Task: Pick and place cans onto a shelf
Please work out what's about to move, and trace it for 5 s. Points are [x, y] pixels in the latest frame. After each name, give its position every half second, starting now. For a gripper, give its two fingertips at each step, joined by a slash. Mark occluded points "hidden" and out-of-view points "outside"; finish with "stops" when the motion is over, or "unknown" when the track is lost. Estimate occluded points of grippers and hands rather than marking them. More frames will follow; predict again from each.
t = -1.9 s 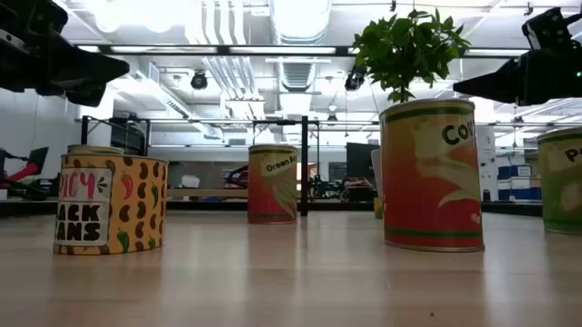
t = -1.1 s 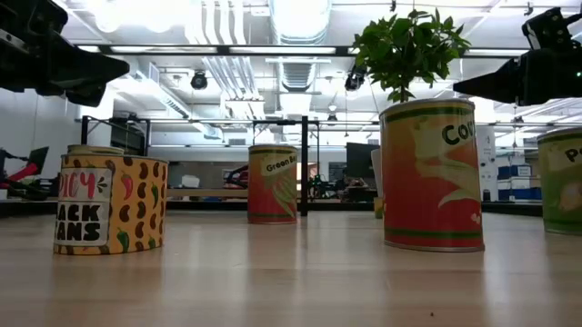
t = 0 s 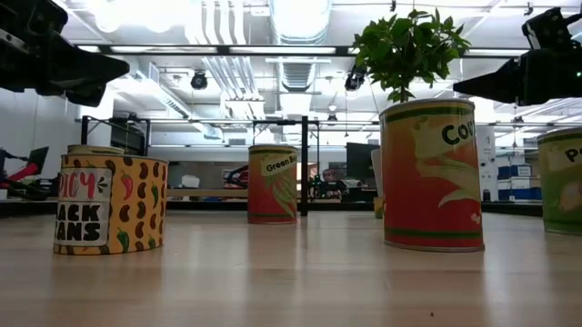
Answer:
robot's left gripper: [125, 69]/[125, 69] [125, 65]/[125, 65] outside outside outside outside [240, 53]/[240, 53] [254, 80]/[254, 80] [260, 81]/[260, 81] [269, 110]/[273, 106] [271, 139]/[285, 134]
robot's right gripper: [453, 95]/[453, 95] [453, 95]/[453, 95] [453, 68]/[453, 68] [454, 24]/[454, 24] [452, 0]/[452, 0] [438, 11]/[438, 11] outside outside outside outside outside

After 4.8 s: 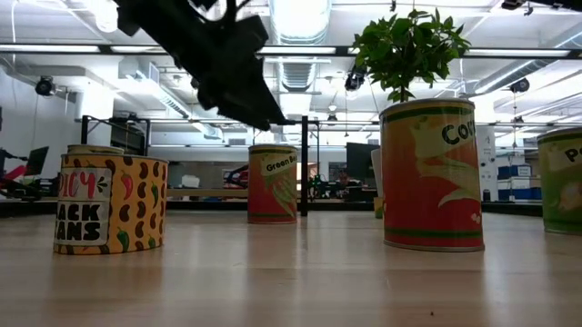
green beans can: [273, 184] [273, 184] [260, 173] [229, 145] [197, 142] [176, 162] [176, 162] [176, 162] [176, 162] [168, 162] [160, 163]
robot's left gripper: [269, 129]/[281, 123] [272, 151]/[287, 150] [273, 156]/[283, 156] [250, 110]/[246, 112] [191, 122]/[197, 124] [180, 139]/[188, 144] [180, 139]/[188, 145] [186, 118]/[196, 120] [179, 128]/[181, 127] [171, 140]/[171, 140] [159, 137]/[159, 137]

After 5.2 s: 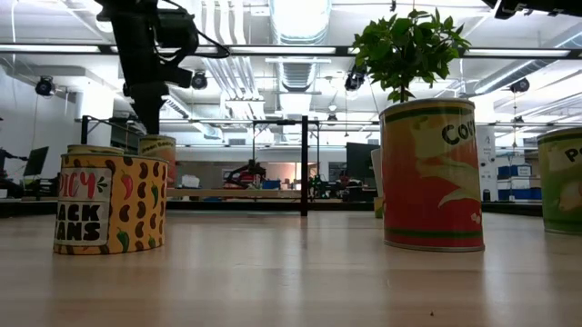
robot's left gripper: [155, 138]/[155, 138] [144, 135]/[144, 135] [132, 124]/[132, 124] [134, 133]/[134, 133] [133, 138]/[133, 138] [155, 123]/[155, 123] [162, 124]/[162, 124] [164, 135]/[164, 135] [165, 140]/[165, 140] [163, 129]/[163, 129] [200, 76]/[200, 76]

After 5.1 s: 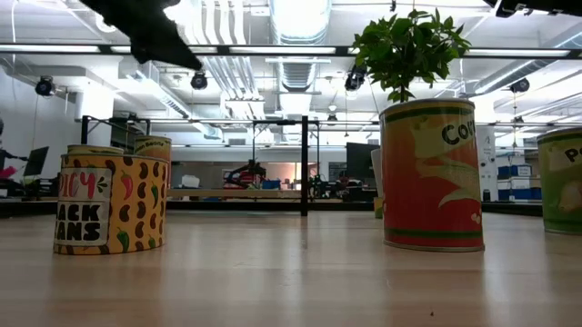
robot's left gripper: [199, 65]/[199, 65] [168, 69]/[168, 69] [169, 73]/[169, 73] [172, 63]/[172, 63] [170, 53]/[170, 53] [168, 53]/[168, 53] [168, 54]/[168, 54] [165, 58]/[165, 58] [179, 69]/[179, 69] [168, 90]/[168, 90] [153, 128]/[153, 128]

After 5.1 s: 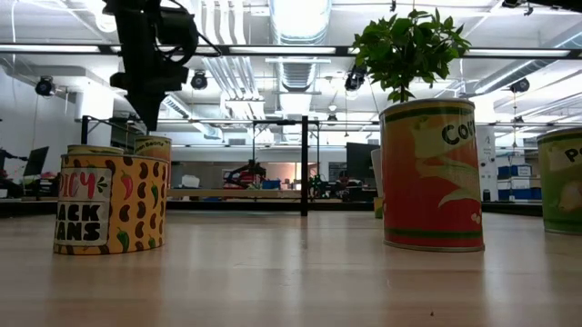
green beans can: [153, 163] [151, 163] [145, 162] [138, 162] stops
robot's left gripper: [153, 130]/[153, 130] [155, 137]/[155, 137] [139, 139]/[139, 139] [135, 137]/[135, 137] [171, 87]/[171, 87] outside outside outside outside outside outside
robot's right gripper: outside outside outside outside outside outside outside [430, 44]/[430, 44] [418, 14]/[418, 14] [432, 65]/[427, 68] [452, 66]/[421, 93]

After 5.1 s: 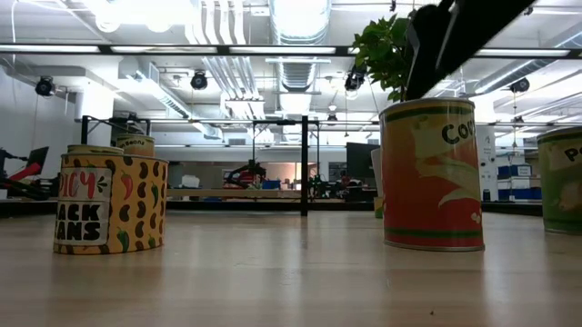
corn can: [431, 175] [431, 166] [453, 193] [457, 197] [451, 197] [406, 166] [350, 89] [319, 35] [305, 25] [300, 24] [296, 22]
robot's left gripper: outside outside outside outside outside outside outside [224, 8]/outside [250, 19]/outside [265, 21]/outside [272, 28]/[288, 5]
robot's right gripper: [459, 78]/[423, 104] [484, 126]/[439, 135] [465, 82]/[424, 105] [521, 110]/[462, 123] [517, 185]/[446, 174] [479, 207]/[431, 197] [372, 102]/[354, 73] [336, 57]/[323, 16] [328, 54]/[315, 13] [321, 53]/[316, 14] [311, 53]/[310, 17]

